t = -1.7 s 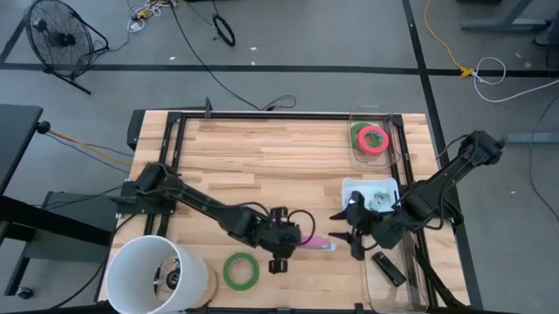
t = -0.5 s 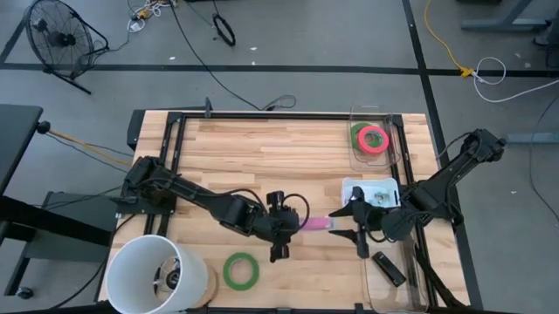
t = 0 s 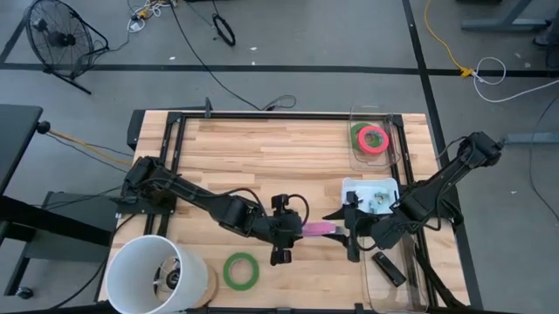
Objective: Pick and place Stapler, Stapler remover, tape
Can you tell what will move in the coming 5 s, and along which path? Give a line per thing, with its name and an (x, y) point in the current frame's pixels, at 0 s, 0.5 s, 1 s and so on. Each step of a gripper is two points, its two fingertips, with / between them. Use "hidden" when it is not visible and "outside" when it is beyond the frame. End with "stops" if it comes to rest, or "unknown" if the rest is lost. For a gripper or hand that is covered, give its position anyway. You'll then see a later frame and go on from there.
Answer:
pink stapler: (316, 229) (316, 229) (325, 227) (347, 222) (377, 238) (399, 258) (409, 277) (413, 284) (409, 285) (404, 285) (402, 285)
robot's right gripper: (322, 234)/(323, 219) (318, 231)/(318, 225) (322, 230)/(322, 225) (350, 224)/(350, 219) (382, 234)/(384, 231) (395, 249)/(397, 246) (405, 279)/(408, 276) (408, 283)/(411, 279) (394, 278)/(406, 265) (394, 262)/(404, 248) (384, 257)/(392, 245)

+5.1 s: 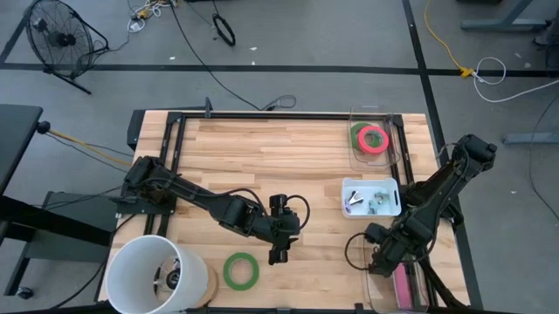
pink stapler: (402, 285) (401, 285) (397, 287) (393, 289) stops
robot's left gripper: (298, 222)/(298, 238) (298, 222)/(298, 238) (297, 222)/(297, 238) (297, 221)/(297, 237) (297, 220)/(298, 236) (296, 220)/(297, 236) (289, 216)/(289, 232) (246, 226)/(245, 240) (236, 241)/(238, 254) (232, 249)/(235, 261) (236, 252)/(240, 264)
robot's right gripper: (381, 260)/(387, 248) (391, 242)/(397, 233) (389, 267)/(393, 261) (388, 265)/(390, 260) (388, 262)/(390, 260) (379, 267)/(379, 266) (377, 241)/(377, 240) (346, 265)/(346, 264) (336, 270)/(336, 269) stops

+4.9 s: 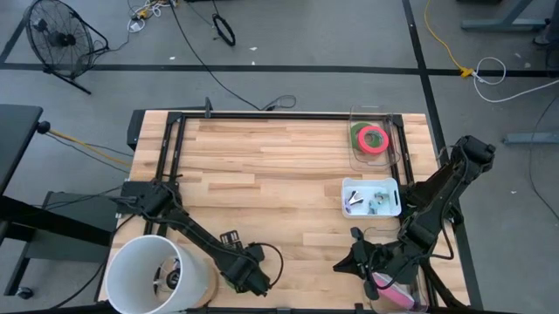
green tape roll: (241, 271) (251, 261) (262, 250) (275, 236) (291, 212) (296, 201) (306, 187) (327, 163) (362, 135) (370, 130) (375, 130)
robot's left gripper: (235, 253)/(239, 265) (234, 248)/(237, 259) (244, 249)/(245, 254) (270, 219)/(272, 223) (283, 190)/(286, 195) (287, 184)/(290, 188) (286, 183)/(291, 189) (287, 197)/(292, 207) (286, 210)/(291, 221) (285, 220)/(289, 231) (284, 228)/(287, 239)
robot's right gripper: (334, 270)/(334, 268) (334, 269)/(333, 268) (333, 268)/(333, 266) (323, 240)/(324, 239) (312, 224)/(315, 216) (302, 215)/(308, 201) (298, 208)/(300, 203) (329, 170)/(332, 166) (368, 142)/(373, 140) (382, 135)/(387, 132) (384, 132)/(388, 129)

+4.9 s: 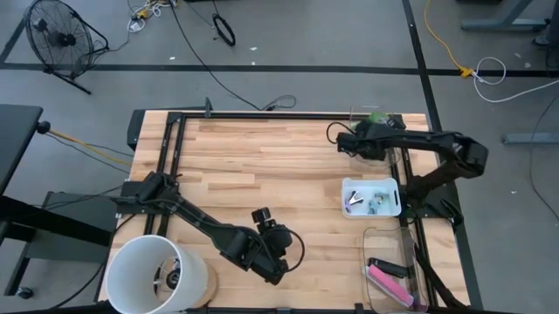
green tape roll: (375, 129) (374, 132) (374, 135) (375, 140) stops
robot's left gripper: (284, 226)/(288, 237) (284, 230)/(287, 241) (284, 230)/(287, 241) (284, 228)/(288, 239) (285, 224)/(289, 236) (293, 209)/(295, 220) (312, 212)/(315, 224) (316, 197)/(320, 209) (316, 183)/(321, 194) (314, 163)/(320, 174) (285, 168)/(289, 178)
robot's right gripper: (384, 132)/(388, 129) (382, 133)/(386, 130) (377, 139)/(387, 131) (376, 143)/(387, 134) (359, 153)/(369, 146) (306, 195)/(303, 183) (311, 223)/(308, 207) (311, 222)/(308, 207) (325, 211)/(322, 197) (344, 215)/(341, 203) (354, 203)/(350, 190)

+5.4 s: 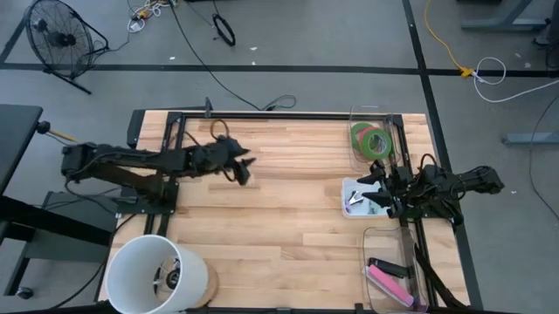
robot's left gripper: (254, 153)/(259, 160) (226, 129)/(232, 135) (217, 141)/(222, 147) (215, 148)/(220, 154) (212, 148)/(216, 154) (220, 182)/(218, 192) (220, 188)/(216, 198) stops
robot's right gripper: (361, 194)/(356, 182) (358, 191)/(355, 179) (352, 171)/(356, 160) (352, 201)/(349, 188) stops

